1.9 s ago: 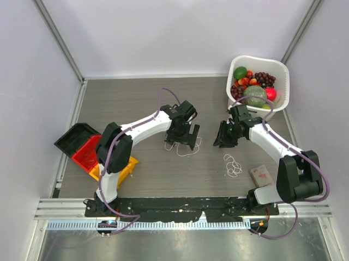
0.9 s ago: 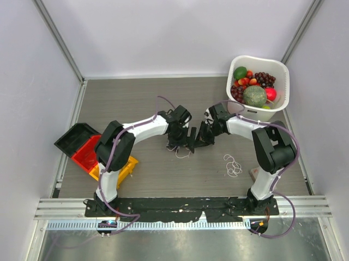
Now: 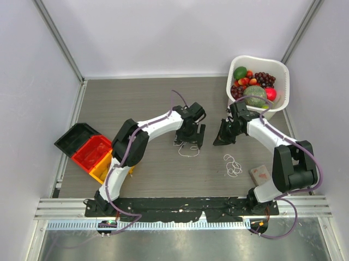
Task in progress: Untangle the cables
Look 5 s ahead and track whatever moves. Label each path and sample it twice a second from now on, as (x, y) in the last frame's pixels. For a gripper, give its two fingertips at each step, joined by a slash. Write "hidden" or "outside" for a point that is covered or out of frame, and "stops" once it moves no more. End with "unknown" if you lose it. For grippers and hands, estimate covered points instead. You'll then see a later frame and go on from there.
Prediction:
white cable: (187, 148) (179, 154) (124, 130) (83, 130) (81, 137) stops
white cable: (233, 166) (233, 166) (233, 166) (233, 166) (233, 166) (233, 166) (233, 166) (227, 170) (225, 171) (199, 159) (189, 153)
robot's left gripper: (184, 147)/(200, 148) (184, 152)/(184, 152) (134, 112)/(134, 112) (78, 125)/(78, 124) (74, 135)/(79, 131) (79, 139)/(92, 127) (140, 129)/(155, 122) (161, 132)/(175, 128) (169, 139)/(184, 136) (169, 138)/(184, 135) (173, 140)/(184, 138)
robot's right gripper: (214, 144)/(215, 144) (215, 148)/(216, 148) (215, 148)/(216, 148) (215, 148)/(215, 149) (215, 150)/(216, 150) (219, 150)/(219, 151) (237, 155)/(237, 155) (191, 143)/(194, 143) (234, 162)/(244, 165) (192, 154)/(200, 154) (198, 149)/(208, 150)

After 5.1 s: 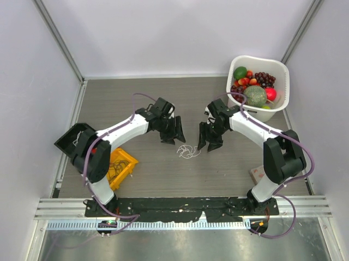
white cable: (188, 152) (189, 152) (191, 152) (193, 150) (192, 148) (188, 125) (213, 119) (250, 131) (266, 136) (266, 136) (228, 145)
robot's left gripper: (175, 143)/(185, 141) (175, 148)/(183, 147) (180, 154)/(182, 154) (186, 153)/(186, 153) (188, 151)/(188, 151) (172, 123)/(172, 123) (163, 113)/(163, 113) (157, 110)/(157, 110) (168, 121)/(168, 121) (157, 138)/(164, 139) (156, 139)/(164, 141)
robot's right gripper: (198, 149)/(207, 151) (195, 149)/(202, 150) (191, 151)/(198, 152) (190, 149)/(197, 151) (194, 148)/(195, 149) (205, 130)/(205, 130) (223, 114)/(225, 114) (221, 124)/(228, 125) (258, 131)/(265, 137) (267, 131)/(271, 137) (232, 140)/(236, 144)

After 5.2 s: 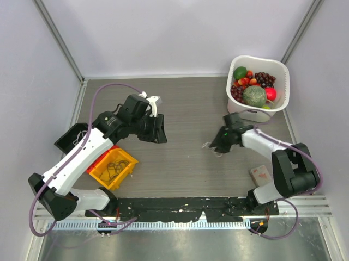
white cable: (213, 149) (180, 165) (176, 166) (177, 166) (177, 161) (177, 152) (178, 147) (178, 145) (180, 146) (177, 141) (170, 127)
robot's left gripper: (158, 139)/(166, 140) (160, 151)/(173, 152) (157, 162)/(168, 164) (163, 167)/(163, 167) (166, 162)/(166, 162) (168, 144)/(168, 144) (168, 137)/(168, 137) (168, 135)/(168, 135) (170, 135)/(170, 135) (166, 131)/(167, 131) (113, 115)/(113, 115)
robot's right gripper: (211, 147)/(215, 150) (185, 150)/(192, 153) (185, 157)/(193, 160) (179, 160)/(191, 163) (178, 165)/(188, 167) (183, 161)/(194, 163) (183, 155)/(194, 155) (188, 140)/(197, 139) (180, 147)/(186, 144) (184, 146)/(184, 146) (233, 131)/(233, 131)

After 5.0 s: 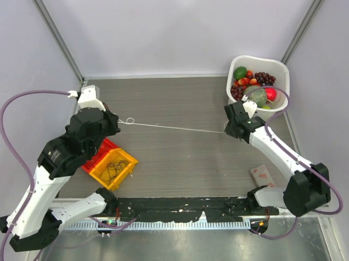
white cable: (170, 127) (172, 128) (185, 157) (202, 159) (201, 159) (195, 160) (174, 161) stops
robot's left gripper: (115, 115)/(115, 115) (123, 113)/(123, 113) (159, 142)/(159, 142) (183, 151)/(185, 152) (182, 150)/(195, 153) (161, 147)/(177, 149) (157, 155)/(174, 155) (154, 153)/(173, 149) (171, 168)/(186, 155) (179, 169)/(188, 152) (182, 167)/(189, 151)
robot's right gripper: (233, 131)/(233, 131) (219, 135)/(220, 135) (196, 146)/(207, 147) (218, 131)/(227, 135) (215, 147)/(225, 150) (199, 155)/(206, 156) (183, 144)/(191, 146) (197, 143)/(206, 146) (201, 141)/(209, 144) (210, 144)/(218, 146) (211, 149)/(220, 151)

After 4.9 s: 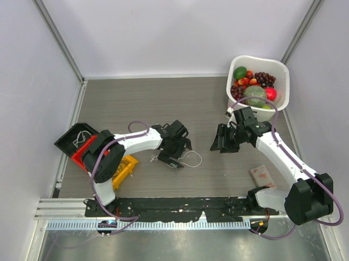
white cable: (177, 160) (176, 160) (181, 159) (183, 145) (150, 131) (92, 136) (81, 143) (78, 140) (78, 140) (77, 141) (76, 142)
robot's left gripper: (182, 166)/(190, 150) (181, 165)/(186, 154) (183, 159)/(183, 159) (181, 140)/(181, 140) (150, 126)/(150, 126) (89, 129)/(89, 129) (81, 142)/(81, 142) (71, 133)/(71, 133) (68, 134)/(68, 134) (77, 142)/(81, 129) (112, 126)/(125, 110)
robot's right gripper: (211, 149)/(220, 151) (212, 150)/(220, 152) (212, 150)/(220, 152) (212, 150)/(220, 152) (211, 151)/(219, 153) (207, 151)/(214, 153) (205, 151)/(213, 153) (205, 151)/(213, 153) (205, 152)/(212, 154) (204, 152)/(212, 154) (211, 129)/(226, 132)

